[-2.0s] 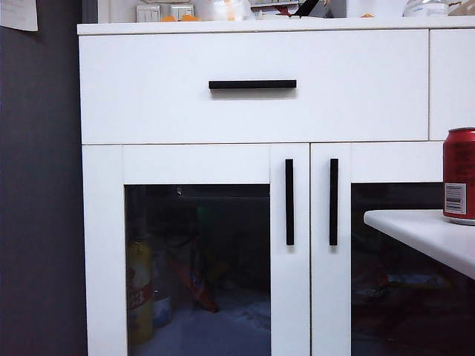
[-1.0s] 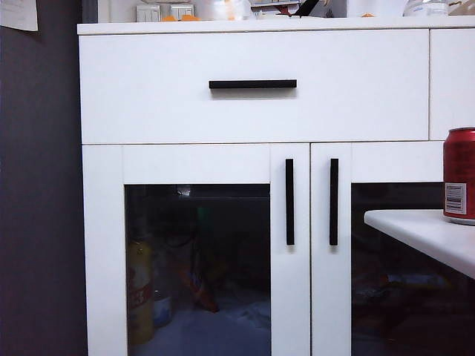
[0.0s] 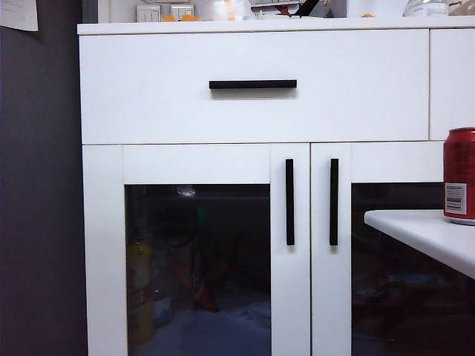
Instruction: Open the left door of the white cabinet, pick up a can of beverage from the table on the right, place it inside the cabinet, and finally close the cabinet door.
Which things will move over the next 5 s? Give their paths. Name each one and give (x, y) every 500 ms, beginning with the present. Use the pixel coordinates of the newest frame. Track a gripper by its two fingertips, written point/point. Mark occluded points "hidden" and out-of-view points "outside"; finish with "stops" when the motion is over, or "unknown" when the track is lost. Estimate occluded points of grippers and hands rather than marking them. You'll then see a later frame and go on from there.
robot's left gripper: outside (124, 3)/outside (209, 96)/(259, 74) (265, 145)/(315, 131) (277, 174)/(325, 166) (279, 179)/(327, 172) (278, 171)/(325, 162) (274, 178)/(320, 170) (276, 183)/(322, 175) (293, 178)/(298, 177) (298, 178)/(301, 177)

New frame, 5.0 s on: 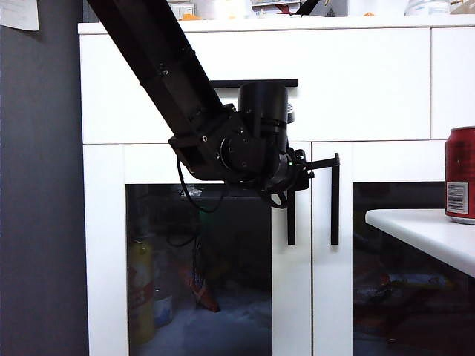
robot's left gripper: (298, 178)/(301, 177) (298, 178)/(301, 178) (298, 179)/(302, 178) (292, 179)/(295, 178) (287, 178)/(290, 178) (289, 178)/(293, 178) (296, 178)/(300, 178) (297, 177)/(301, 177) (297, 177)/(301, 177) (298, 179)/(302, 179) (292, 190)/(296, 189)
robot's right gripper: outside outside outside outside outside outside outside/(470, 2) outside/(464, 8) outside/(464, 4) outside outside/(465, 3)

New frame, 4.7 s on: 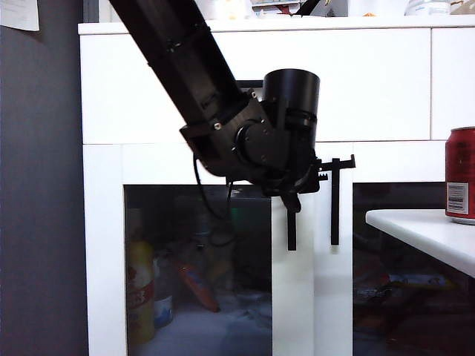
white cabinet door with glass panel: (200, 250) (198, 250) (198, 250) (198, 250) (198, 250) (198, 250) (197, 250) (195, 250) (194, 250) (193, 249) (179, 248)
robot's left gripper: (298, 183)/(302, 183) (287, 188)/(291, 188) (285, 181)/(289, 181) (286, 182)/(290, 182) (286, 182)/(290, 182) (287, 184)/(291, 184) (288, 186)/(292, 186) (279, 190)/(284, 190) (264, 236)/(300, 253) (232, 143)/(307, 154) (173, 46)/(243, 11)
robot's right gripper: outside (397, 20)/(450, 43) (364, 105)/(379, 111) (357, 75)/(366, 79) (329, 114)/(329, 114) (312, 146)/(312, 146) (309, 146)/(309, 146) (295, 140)/(295, 140) (297, 146)/(297, 146) (296, 145)/(296, 145) (242, 140)/(242, 140)

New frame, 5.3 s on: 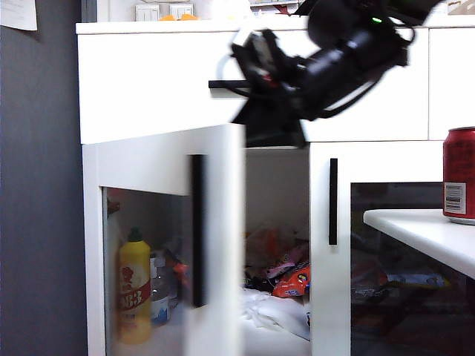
white cabinet door with glass panel: (166, 246) (87, 241) (59, 240) (66, 240) (67, 241) (49, 244) stops
robot's left gripper: outside outside outside outside outside outside outside outside outside outside (258, 55)/(312, 11)
robot's right gripper: (209, 140)/(209, 140) (100, 110)/(100, 111) (12, 90)/(12, 90) (55, 23)/(55, 23) (89, 119)/(89, 120) outside (154, 7)/(154, 7) outside outside outside outside

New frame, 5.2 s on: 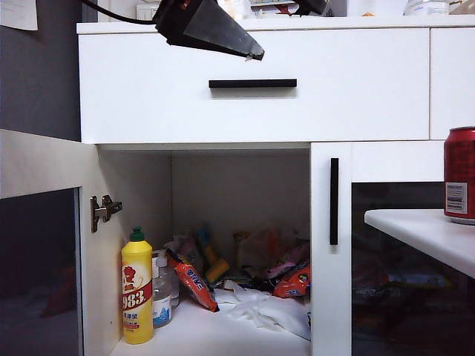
red beverage can: (465, 176) (465, 176) (465, 176) (465, 176) (429, 133) (344, 90) (246, 155) (196, 201) (184, 209) (175, 226) (187, 225)
robot's left gripper: (259, 53)/(313, 8) (258, 53)/(312, 9) (258, 53)/(312, 9) (257, 56)/(311, 12) (246, 30)/outside outside outside outside outside outside outside
robot's right gripper: outside (445, 146)/outside (437, 157)/outside (446, 156)/outside (415, 123)/(454, 124) (317, 10)/(352, 22) (222, 139)/(257, 145) (158, 168)/(192, 171) (164, 182)/(197, 183) (156, 206)/(188, 206) (166, 204)/(195, 204)

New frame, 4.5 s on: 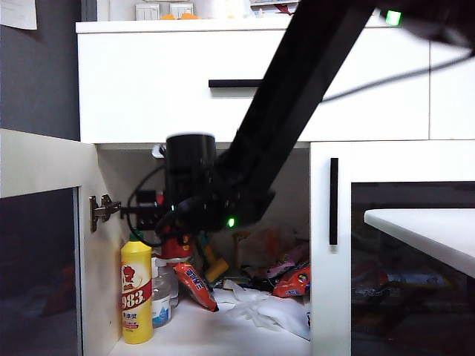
red beverage can: (175, 226) (187, 225) (196, 226) (197, 234) (195, 238) (197, 233) (198, 233) (200, 243) (205, 322) (212, 323) (212, 323)
robot's right gripper: (157, 207)/(188, 207) (166, 204)/(196, 205) (186, 208)/(214, 209) (187, 208)/(215, 209) (177, 225)/(206, 224) (181, 215)/(209, 215) (185, 215)/(213, 215) (179, 210)/(221, 212) (179, 203)/(220, 205) (151, 193)/(194, 197) (133, 239)/(185, 227)

